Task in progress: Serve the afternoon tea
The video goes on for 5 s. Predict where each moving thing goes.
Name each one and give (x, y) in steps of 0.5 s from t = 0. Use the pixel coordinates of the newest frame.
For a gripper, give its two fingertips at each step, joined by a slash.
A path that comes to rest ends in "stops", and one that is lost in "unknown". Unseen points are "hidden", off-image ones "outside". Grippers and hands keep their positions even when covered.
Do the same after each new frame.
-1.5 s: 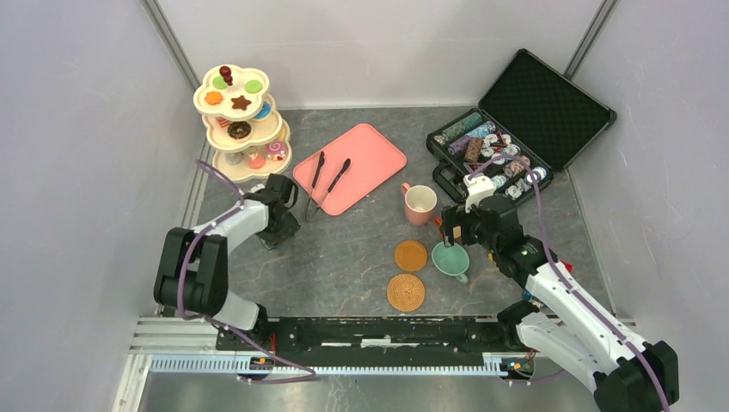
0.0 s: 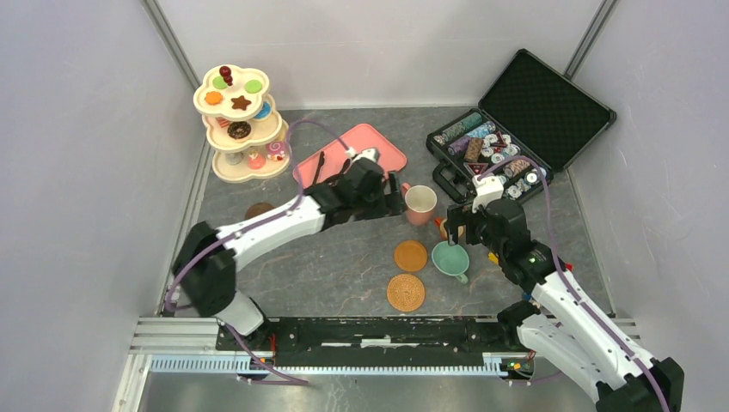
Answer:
pink mug: (419, 204) (419, 206) (418, 208) (416, 207) (310, 203) (256, 207) (256, 204) (259, 198) (271, 182) stops
dark brown coaster: (260, 215) (260, 215) (260, 215) (260, 215) (260, 215) (260, 215) (261, 214) (264, 209) (276, 195) stops
robot's left gripper: (377, 211)/(405, 206) (402, 208)/(426, 204) (410, 206)/(416, 205) (402, 200)/(403, 200) (297, 175)/(297, 175) (238, 208)/(238, 208) (239, 208)/(240, 208) (245, 202)/(245, 202) (259, 184)/(259, 184) stops

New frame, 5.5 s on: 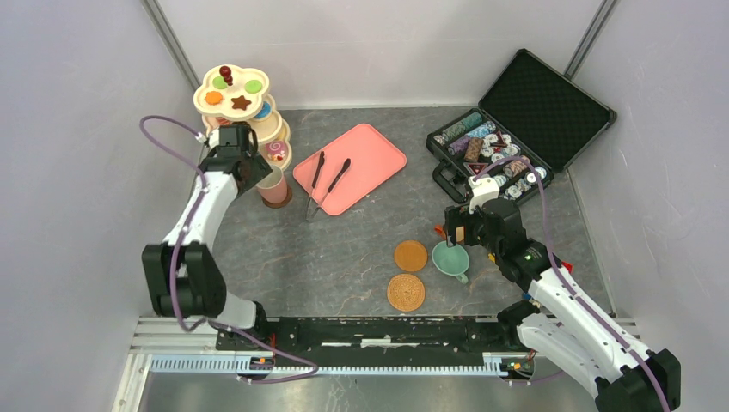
woven tan coaster: (406, 292) (406, 292) (406, 292) (403, 292) (397, 289) (350, 276) (296, 261) (292, 260) (293, 259) (286, 250) (258, 232)
robot's left gripper: (243, 189)/(263, 173) (314, 207)/(339, 201) (395, 275)/(407, 280) (412, 290)/(413, 291) (407, 291)/(407, 291) (351, 273)/(351, 273) (284, 250)/(284, 250) (268, 234)/(268, 233) (290, 256)/(292, 255) (287, 249)/(287, 249) (253, 228)/(253, 228)

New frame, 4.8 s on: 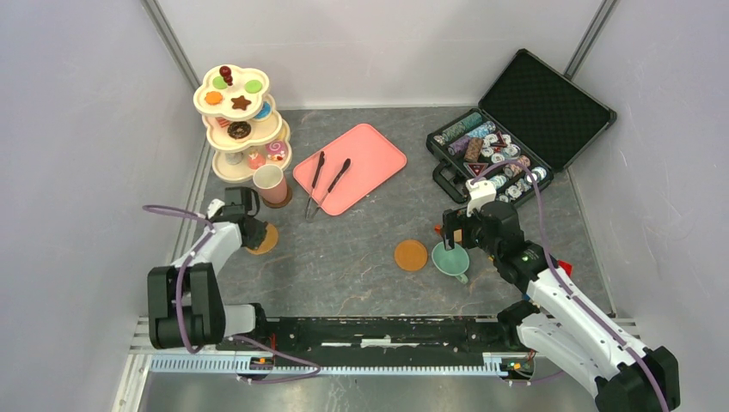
woven tan coaster: (261, 238) (252, 221) (246, 211) stops
green teacup: (450, 259) (450, 259) (450, 259) (450, 259) (450, 259) (444, 258) (411, 251) (371, 243) (368, 244) (367, 245) (354, 243)
robot's left gripper: (261, 238)/(261, 238) (249, 212)/(249, 212) (240, 217)/(246, 204) (262, 202)/(282, 182) (354, 230)/(377, 228) (371, 239)/(391, 242) (357, 240)/(379, 243) (319, 264)/(340, 248) (332, 273)/(353, 256) (351, 261)/(367, 248) (350, 253)/(350, 253)
robot's right gripper: (441, 229)/(471, 220) (441, 230)/(471, 221) (441, 230)/(471, 221) (442, 234)/(472, 224) (454, 260)/(475, 255) (459, 263)/(460, 263) (424, 247)/(425, 247) (381, 241)/(382, 241) (366, 247)/(382, 240) (403, 212)/(433, 201) (416, 222)/(445, 209)

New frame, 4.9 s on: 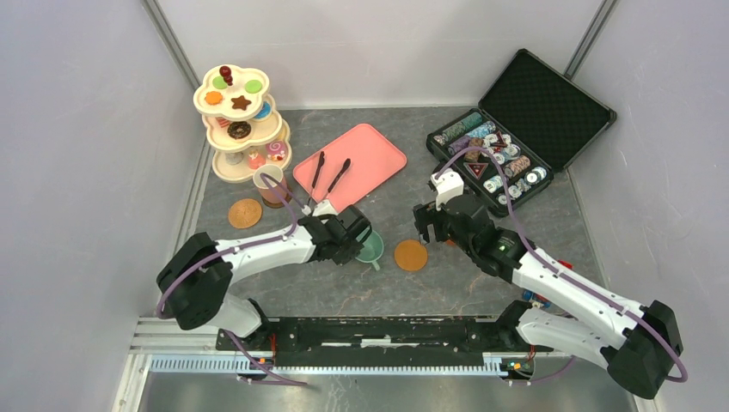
smooth orange coaster: (410, 255) (410, 255) (410, 255) (410, 255) (410, 255) (410, 255) (410, 255) (396, 255) (338, 248) (288, 241) (284, 241)
green teacup: (367, 247) (274, 218) (262, 213) (251, 208) (239, 204) (238, 204) (236, 204) (236, 204) (236, 204) (236, 204) hidden
robot's left gripper: (355, 253)/(355, 253) (263, 228)/(263, 228) (228, 226)/(228, 226) (232, 216)/(232, 216) (220, 226)/(235, 199) (321, 223)/(342, 219) (416, 253)/(419, 253) (406, 256)/(406, 256) (318, 245)/(318, 245) (271, 243)/(271, 243) (269, 233)/(280, 224)
robot's right gripper: (416, 222)/(445, 209) (416, 225)/(446, 211) (419, 224)/(450, 209) (418, 225)/(448, 210) (420, 226)/(450, 211) (431, 229)/(463, 215) (441, 225)/(474, 215) (443, 228)/(477, 217) stops

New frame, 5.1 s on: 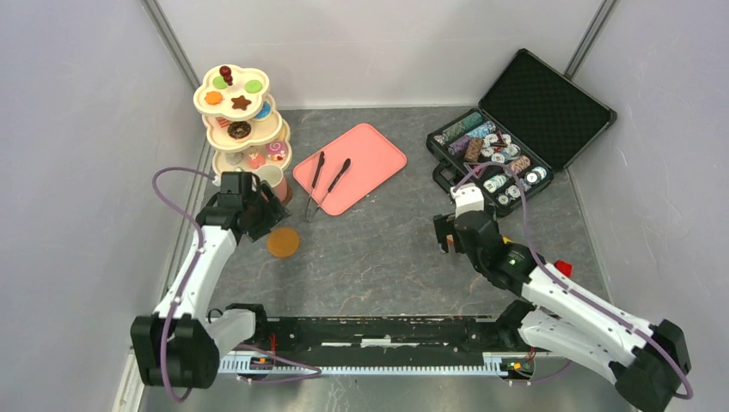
small orange cup: (451, 232) (451, 232) (438, 229) (422, 235) hidden hidden hidden hidden hidden hidden hidden
robot's left gripper: (271, 229)/(290, 214) (345, 232)/(368, 230) (358, 237)/(376, 245) (381, 251)/(397, 280) (384, 240)/(401, 261) (399, 249)/(400, 250) (360, 249)/(361, 249) (282, 236)/(282, 236) (280, 246)/(281, 245) (284, 244)/(285, 244) (274, 252)/(296, 237)
robot's right gripper: (442, 231)/(475, 222) (458, 225)/(477, 226) (458, 233)/(459, 233) (422, 230)/(423, 230) (415, 235)/(416, 234) (415, 236)/(416, 236) (419, 222)/(446, 209) (421, 226)/(447, 213) (421, 226)/(448, 213) (421, 231)/(448, 219) (434, 217)/(465, 204)

